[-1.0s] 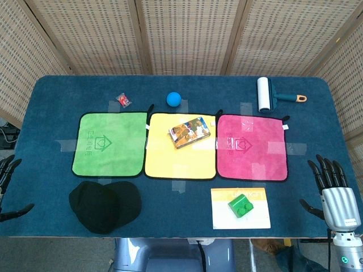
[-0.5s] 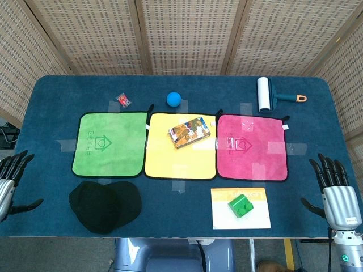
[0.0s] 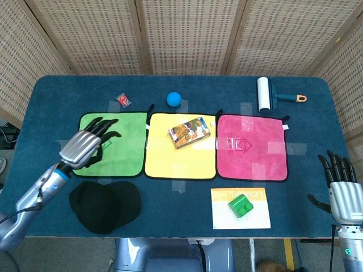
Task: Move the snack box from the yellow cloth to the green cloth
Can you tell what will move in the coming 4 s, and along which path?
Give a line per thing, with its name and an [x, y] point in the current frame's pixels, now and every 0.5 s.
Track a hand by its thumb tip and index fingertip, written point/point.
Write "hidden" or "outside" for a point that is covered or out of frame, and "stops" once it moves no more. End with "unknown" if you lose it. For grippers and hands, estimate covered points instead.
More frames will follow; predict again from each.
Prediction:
colorful snack box: [189, 133] [189, 133] [189, 133] [189, 133] [188, 133] [167, 131] [146, 132] [126, 135] [116, 136]
left robot hand: [100, 147]/[121, 136] [167, 134]/[183, 126] [193, 141]/[208, 126] [201, 146]/[215, 130] [198, 150]/[210, 138] [178, 149]/[190, 137] [159, 146]/[170, 137] [134, 145]/[142, 143] [115, 144]/[123, 142]
right robot hand: [308, 196]/[319, 155] [319, 192]/[333, 152] [327, 190]/[346, 151] [331, 190]/[352, 150] [334, 190]/[357, 150] [331, 189]/[352, 150] [328, 189]/[348, 150] [323, 190]/[342, 150] [319, 192]/[337, 152]

